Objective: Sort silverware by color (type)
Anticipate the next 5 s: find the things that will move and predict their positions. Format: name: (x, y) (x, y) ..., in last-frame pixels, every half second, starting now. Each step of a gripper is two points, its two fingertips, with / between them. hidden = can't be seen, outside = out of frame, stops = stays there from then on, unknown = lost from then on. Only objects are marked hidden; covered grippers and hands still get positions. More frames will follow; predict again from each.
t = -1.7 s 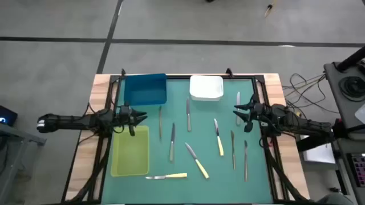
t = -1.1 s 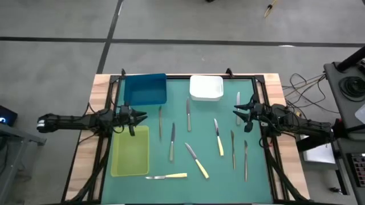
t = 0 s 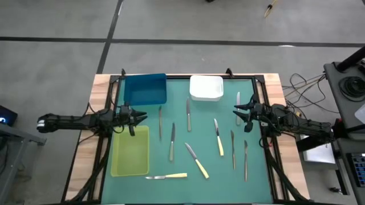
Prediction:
robot's left gripper: (147, 114)/(147, 116) (147, 114)/(147, 116) (147, 114)/(147, 116) (147, 114)/(147, 116) (147, 114)/(147, 116) (145, 109)/(145, 111) (131, 91)/(132, 93) (132, 90)/(133, 92) (127, 90)/(128, 93) (125, 89)/(126, 91) (124, 87)/(125, 90)
robot's right gripper: (231, 113)/(232, 109) (231, 113)/(232, 109) (231, 113)/(232, 109) (231, 113)/(232, 109) (231, 113)/(232, 109) (231, 110)/(231, 107) (224, 113)/(225, 111) (229, 114)/(232, 114) (237, 116)/(241, 115) (234, 114)/(238, 113) (229, 113)/(233, 112)

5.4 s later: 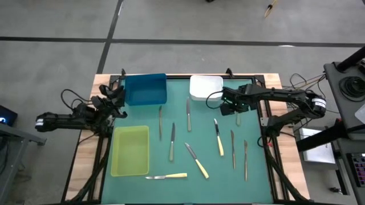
robot's right gripper: (232, 112)/(238, 111) (236, 109)/(244, 108) (234, 108)/(242, 107) (235, 112)/(242, 110) (236, 111)/(238, 111) (237, 110)/(239, 110) (240, 99)/(241, 99) (235, 93)/(236, 93) (237, 102)/(237, 102) (238, 107)/(238, 107) (238, 105)/(238, 105)

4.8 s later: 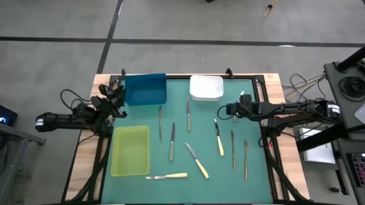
robot's right gripper: (237, 104)/(237, 104) (237, 107)/(238, 107) (234, 109)/(242, 110) (238, 110)/(242, 110) (238, 110)/(239, 110) (238, 106)/(238, 106) (235, 111)/(235, 111) (220, 115)/(222, 115) (208, 122)/(208, 119) (208, 121)/(208, 121) (233, 111)/(233, 111)

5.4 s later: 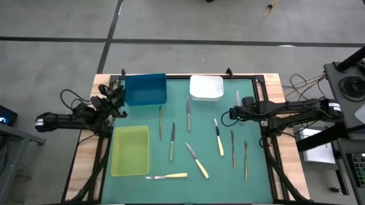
robot's right gripper: (241, 111)/(241, 111) (239, 109)/(244, 109) (236, 111)/(242, 111) (237, 112)/(240, 112) (238, 111)/(238, 111) (238, 110)/(238, 110) (237, 112)/(241, 113) (233, 112)/(239, 114) (236, 113)/(239, 114) stops

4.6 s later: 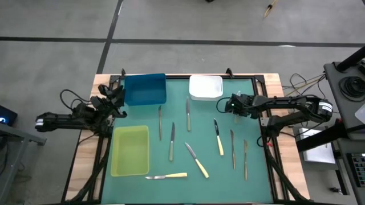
knife with pale green handle: (238, 108) (239, 107) (239, 107) (238, 108) (236, 111) (233, 115) (228, 119) (226, 120) (210, 116) (190, 119) (170, 123)
robot's left gripper: (123, 86)/(125, 89) (123, 86)/(125, 89) (123, 86)/(125, 89) (123, 86)/(125, 89) (123, 86)/(125, 89) (123, 86)/(125, 89) (123, 86)/(125, 89) (123, 86)/(125, 89) (123, 86)/(125, 89) (122, 93)/(123, 96) (115, 96)/(114, 99)
robot's right gripper: (236, 113)/(238, 113) (237, 111)/(239, 112) (237, 111)/(239, 112) (236, 112)/(238, 113) (235, 115)/(237, 116) (232, 119)/(234, 119) (226, 122)/(227, 122) (225, 124)/(227, 124) (210, 121)/(211, 121) (192, 122)/(192, 121) (167, 125)/(168, 124)

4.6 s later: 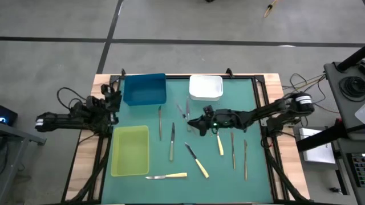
knife with pale green handle: (186, 120) (166, 124) (145, 129) (139, 133) (137, 137) (136, 140) (136, 146) (125, 153) (122, 154) stops
robot's left gripper: (121, 92)/(121, 95) (111, 96)/(110, 99) (109, 94)/(107, 98) (110, 96)/(107, 99) (107, 96)/(104, 100) (101, 96)/(98, 100) (100, 96)/(97, 100) (100, 97)/(97, 101) (131, 102)/(128, 105) (157, 110)/(156, 112) (162, 108)/(163, 111)
robot's right gripper: (187, 122)/(187, 122) (163, 126)/(163, 126) (148, 135)/(149, 134) (144, 144)/(145, 143) (139, 145)/(140, 144) (140, 145)/(142, 144) (140, 145)/(142, 144) (140, 148)/(143, 144) (168, 132)/(170, 127) (190, 129)/(192, 125) (204, 131)/(206, 129)

